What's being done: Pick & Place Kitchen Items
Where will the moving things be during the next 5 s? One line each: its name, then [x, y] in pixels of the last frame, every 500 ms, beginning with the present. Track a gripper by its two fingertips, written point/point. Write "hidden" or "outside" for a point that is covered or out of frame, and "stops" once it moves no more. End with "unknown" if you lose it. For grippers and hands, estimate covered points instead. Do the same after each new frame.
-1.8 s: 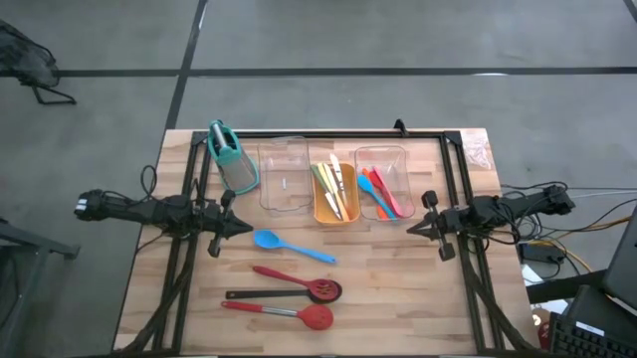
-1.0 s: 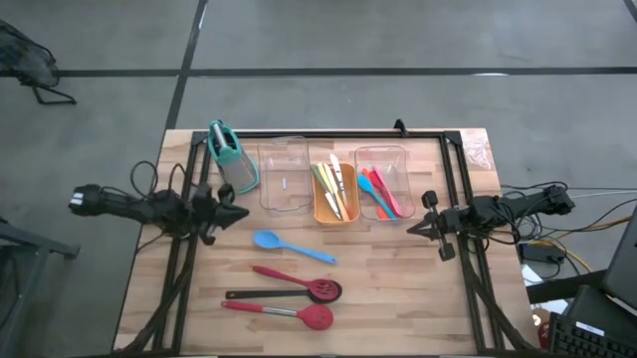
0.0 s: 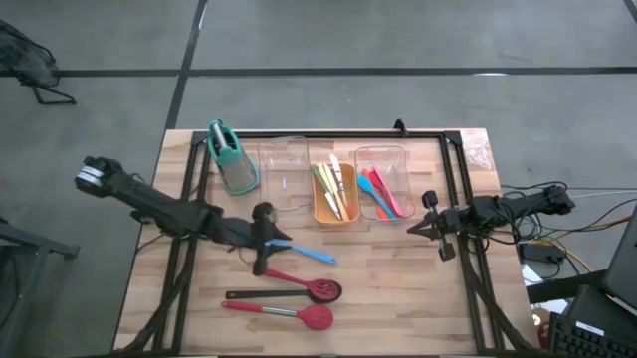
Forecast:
blue serving spoon: [293, 247] [293, 247] [293, 247] [293, 247] [293, 247] [294, 245] [293, 218] [285, 173] [281, 156] [285, 163] [286, 167]
robot's left gripper: [290, 237]/[290, 244] [297, 250]/[296, 259] [297, 248]/[296, 257] [298, 247]/[297, 255] [299, 247]/[299, 252] [302, 245]/[302, 247] [297, 220]/[298, 223] [280, 166]/[282, 168] [278, 152]/[280, 153] [282, 158]/[285, 160] [285, 163]/[288, 165]

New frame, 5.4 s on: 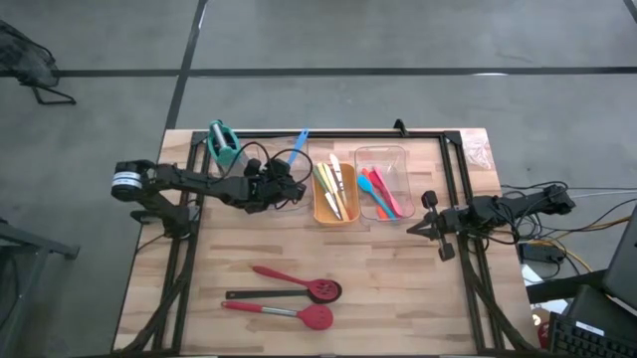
robot's left gripper: [285, 165]/[288, 167] [284, 168]/[287, 170] [285, 170]/[289, 173] [292, 177]/[298, 183] [299, 226]/[301, 235] [293, 258]/[292, 268] [295, 264]/[295, 273] [295, 263]/[295, 273] [291, 270]/[290, 280] stops

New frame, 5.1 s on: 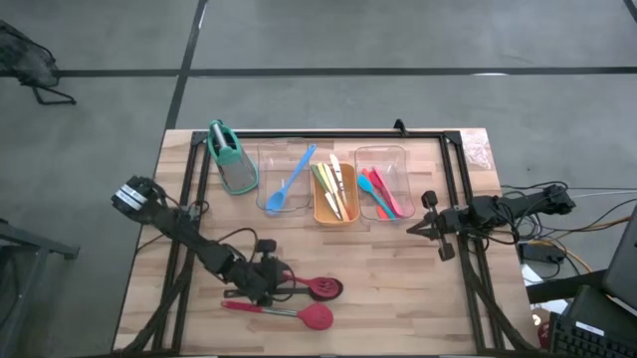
dark red slotted spoon: [298, 279] [298, 278] [299, 275] [301, 263] [300, 238] [295, 209] [290, 181] [287, 171] [285, 174] stops
robot's left gripper: [289, 271]/[289, 280] [290, 273]/[290, 282] [290, 273]/[290, 278] [293, 267]/[293, 271] [287, 228]/[290, 232] [277, 178]/[280, 181] [279, 171]/[283, 174] [279, 177]/[283, 179] [278, 180]/[282, 182] [278, 178]/[284, 182] [302, 196]/[306, 202]

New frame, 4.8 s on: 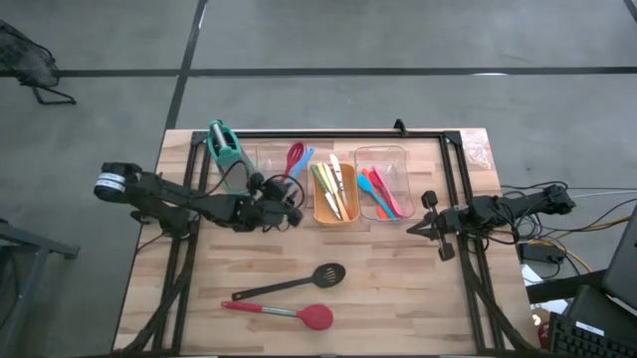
black slotted spoon: [293, 283] [293, 283] [293, 283] [293, 283] [293, 283] [293, 283] [293, 283] [293, 281] [295, 274] [291, 235] [286, 174]
robot's left gripper: [290, 183]/[296, 187] [307, 228]/[309, 236] [314, 256]/[315, 266] [304, 279]/[303, 293] [296, 273]/[297, 286] [295, 275]/[296, 287] [297, 276]/[298, 288] [298, 276]/[299, 285] [299, 274]/[300, 279] [298, 234]/[300, 239] [280, 168]/[284, 171]

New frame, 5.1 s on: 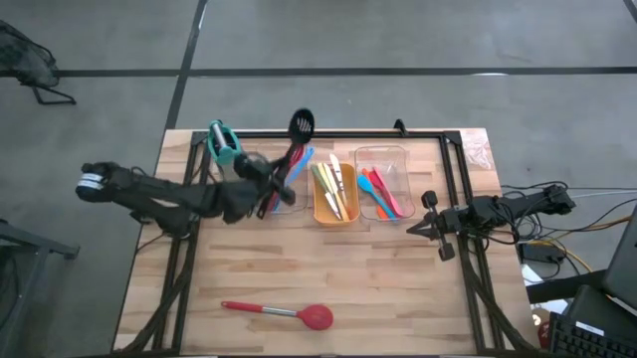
robot's left gripper: [280, 157]/[285, 160] [279, 141]/[284, 143] [282, 144]/[286, 146] [286, 153]/[291, 155] [288, 157]/[292, 159] [289, 158]/[293, 160] [288, 158]/[293, 161] [286, 153]/[295, 159] [307, 223]/[307, 234] [291, 281]/[290, 294] [293, 311]/[290, 324]

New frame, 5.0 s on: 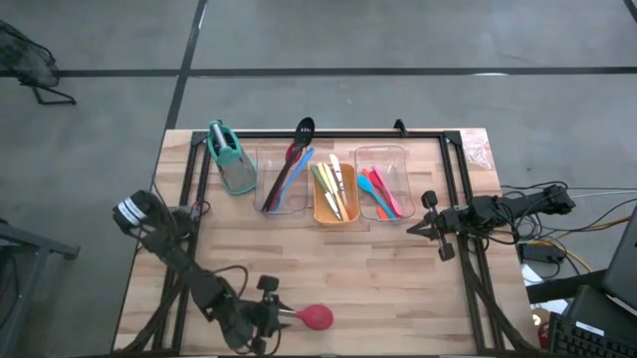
red spoon with metal neck: [281, 312] [281, 312] [281, 312] [281, 312] [289, 293] [289, 234] [295, 161] [289, 158] [284, 163] stops
robot's left gripper: [293, 311]/[290, 324] [290, 309]/[289, 322] [290, 309]/[289, 321] [290, 310]/[290, 318] [297, 294]/[297, 300] [286, 224]/[291, 229] [290, 151]/[295, 154] [288, 144]/[292, 146] [282, 153]/[286, 155] stops

